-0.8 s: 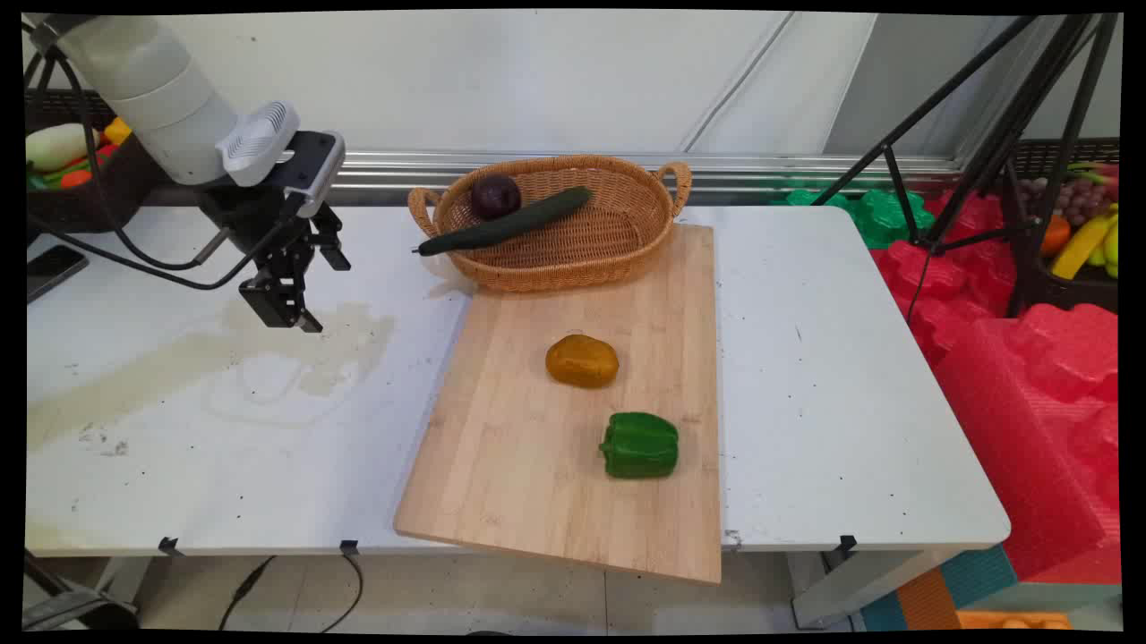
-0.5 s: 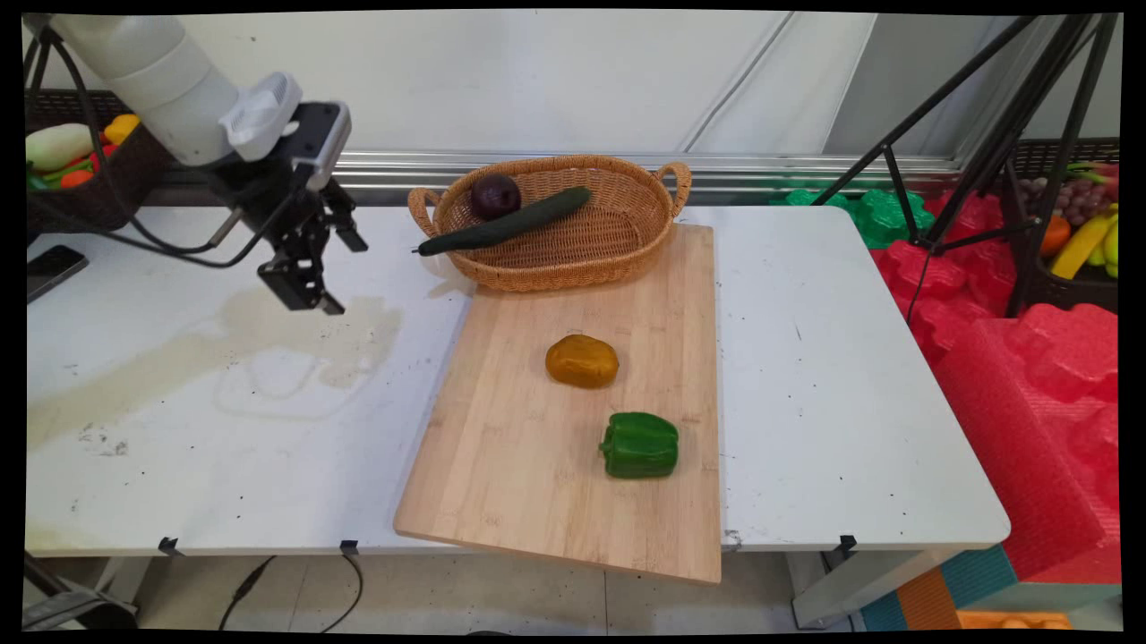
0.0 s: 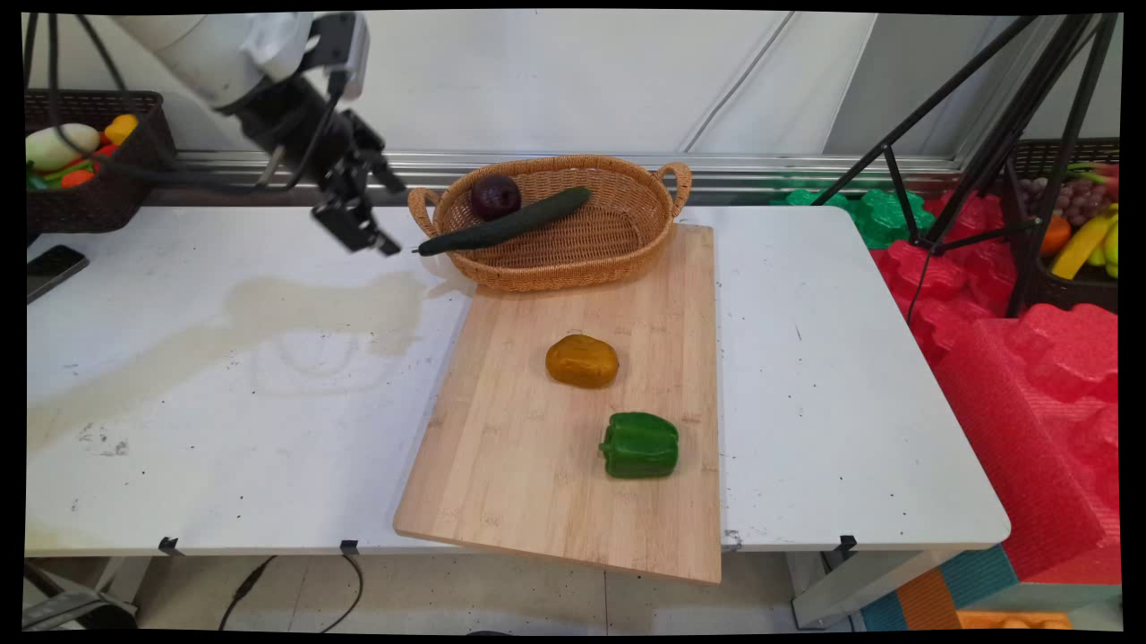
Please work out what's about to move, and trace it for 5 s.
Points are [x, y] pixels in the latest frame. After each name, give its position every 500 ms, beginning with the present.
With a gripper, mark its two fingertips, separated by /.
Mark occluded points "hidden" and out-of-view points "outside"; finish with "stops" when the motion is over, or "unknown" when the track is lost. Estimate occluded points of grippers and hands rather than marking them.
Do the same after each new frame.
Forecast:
dark green cucumber: [508, 224] [508, 224] [508, 224] [508, 224] [508, 220] [508, 206] [506, 165] [512, 166] [506, 211] [504, 278] [519, 343]
black robot gripper: [396, 250]/[403, 190] [456, 187]/[442, 134] [482, 204]/[468, 158] [502, 230]/[490, 185] [512, 245]/[500, 203] [511, 224]/[502, 202] [501, 178]/[492, 158] [496, 183]/[492, 159] [489, 237]/[492, 207] [488, 306]/[494, 273] [505, 368]/[508, 338]

